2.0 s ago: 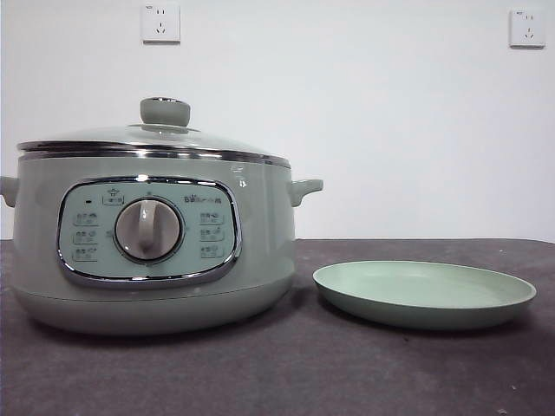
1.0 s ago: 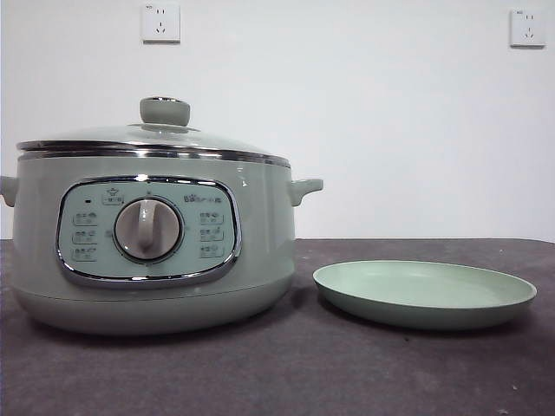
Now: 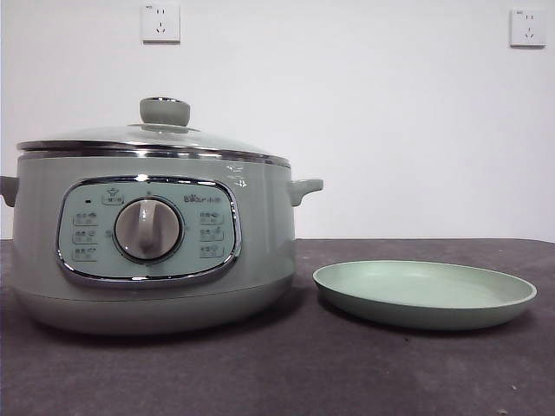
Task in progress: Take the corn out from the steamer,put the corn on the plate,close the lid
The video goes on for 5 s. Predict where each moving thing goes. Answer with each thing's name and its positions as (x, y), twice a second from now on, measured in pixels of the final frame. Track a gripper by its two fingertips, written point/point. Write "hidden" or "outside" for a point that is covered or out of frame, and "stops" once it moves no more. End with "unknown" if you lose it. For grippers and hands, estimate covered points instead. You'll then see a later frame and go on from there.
glass lid with knob: (154, 140) (154, 140) (154, 140) (154, 140) (154, 140) (154, 139) (134, 99) (102, 38) hidden hidden (59, 1)
left gripper: outside (38, 28)/(48, 15) (65, 53)/(106, 15) (116, 79)/(172, 50) (141, 117)/(193, 104) (144, 122)/(186, 118) (122, 79)/(164, 76) (87, 12)/(127, 10) outside outside outside
right gripper: outside (494, 30)/(504, 41) (476, 10)/(524, 67) (471, 3)/(529, 73) (471, 3)/(529, 73) (464, 2)/(520, 70) (412, 0)/(462, 63) (288, 45)/(339, 91) (136, 162)/(202, 172) (149, 229)/(189, 227) (303, 78)/(331, 59)

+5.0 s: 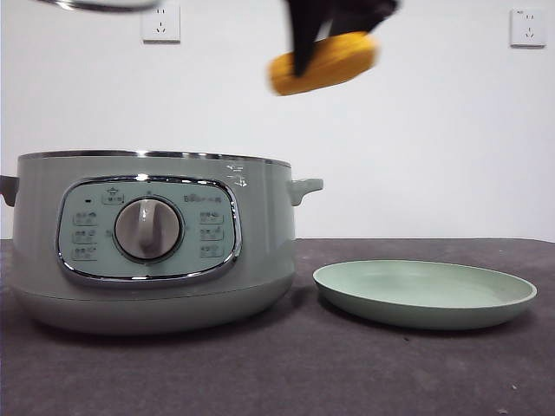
glass lid with knob: (56, 0) (104, 13) (104, 13) (104, 13) (107, 20) (124, 57) (148, 115) (158, 140) stops
yellow corn cob: (323, 64) (426, 126) (415, 256) (420, 271) (426, 283) stops
left gripper: outside outside outside outside outside outside (143, 90)/(185, 88) (148, 123)/(192, 119) (144, 125)/(194, 119) (134, 120)/(199, 107) outside
right gripper: (298, 75)/(326, 57) (398, 146)/(426, 124) (389, 268)/(419, 254) (390, 283)/(426, 268) (385, 269)/(443, 259) (390, 172)/(456, 174) (405, 91)/(471, 101) (417, 83)/(483, 94) (419, 85)/(485, 95) (423, 73)/(489, 82) (434, 19)/(497, 27)

